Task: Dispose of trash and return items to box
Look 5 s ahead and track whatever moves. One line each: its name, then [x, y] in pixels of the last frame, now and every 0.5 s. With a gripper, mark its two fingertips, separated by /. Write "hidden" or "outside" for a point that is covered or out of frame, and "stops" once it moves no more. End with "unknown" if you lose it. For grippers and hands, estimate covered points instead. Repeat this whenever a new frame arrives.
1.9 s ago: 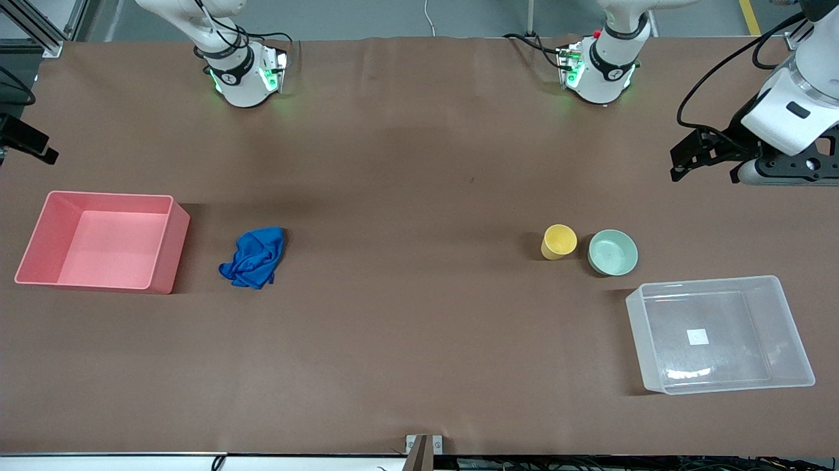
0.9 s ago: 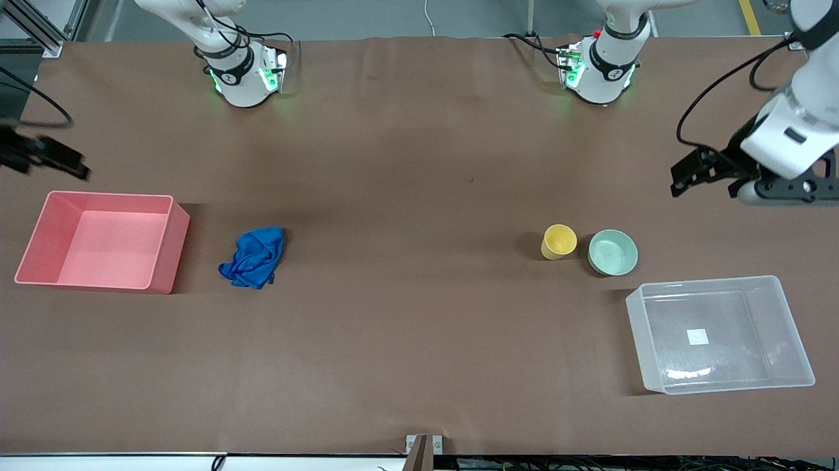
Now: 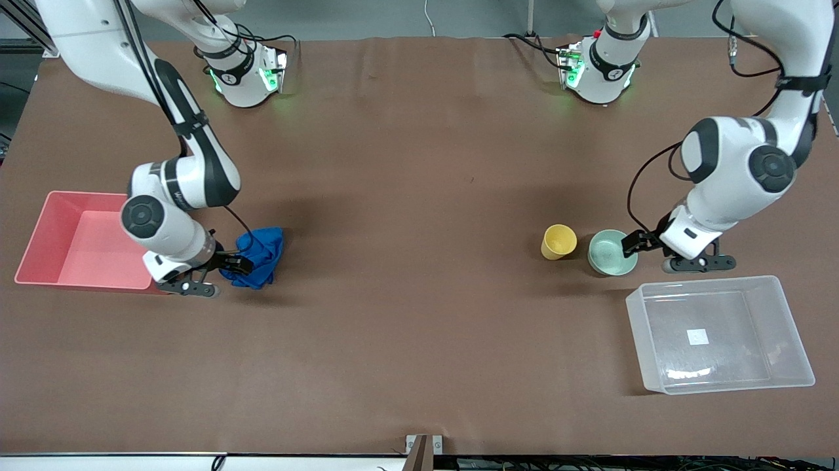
blue cloth: [254, 258] [254, 258] [254, 256] [213, 242] [128, 224] [97, 232] [125, 248] [136, 250] stops
mint green bowl: [612, 253] [612, 253] [612, 253] [609, 256] [631, 265] [662, 298] [685, 328] [685, 336] [676, 336] stops
robot's left gripper: [625, 254]/[662, 254] [620, 255]/[652, 254] [618, 256]/[634, 256] [624, 258]/[626, 258] [647, 262]/[650, 262] [696, 301]/[698, 301] [706, 333]/[707, 333] [711, 335]/[713, 335] [698, 342]/[711, 343] [706, 337]/[751, 342] [632, 264]/[674, 271]
robot's right gripper: [210, 267]/[245, 271] [227, 263]/[258, 266] [243, 264]/[254, 265] [219, 254]/[224, 255] [113, 226]/[119, 226] [67, 242]/[72, 242] [118, 256]/[129, 254] [74, 243]/[113, 239] [33, 199]/[79, 208] outside/[42, 164] outside/[45, 161]

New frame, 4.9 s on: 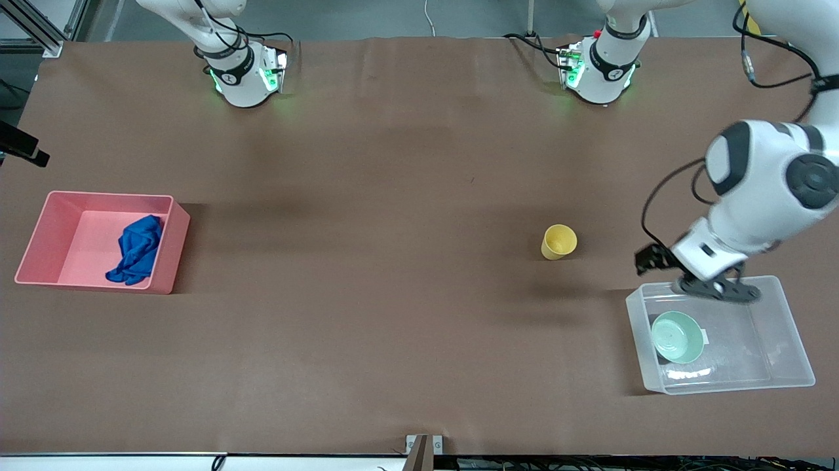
yellow cup: [558, 242] [558, 242] [558, 243] [558, 246] [557, 248] [599, 276] [683, 316] [687, 330] [687, 340] stops
robot's left gripper: [640, 273]/[683, 279] [581, 231]/[618, 238] [561, 237]/[592, 244] [564, 244]/[569, 245] [569, 252]/[570, 252] [611, 281]/[613, 281] [699, 324]/[701, 324] [705, 330]/[706, 331] [701, 340]/[716, 343] [726, 303]/[777, 317] [725, 216]/[785, 228]

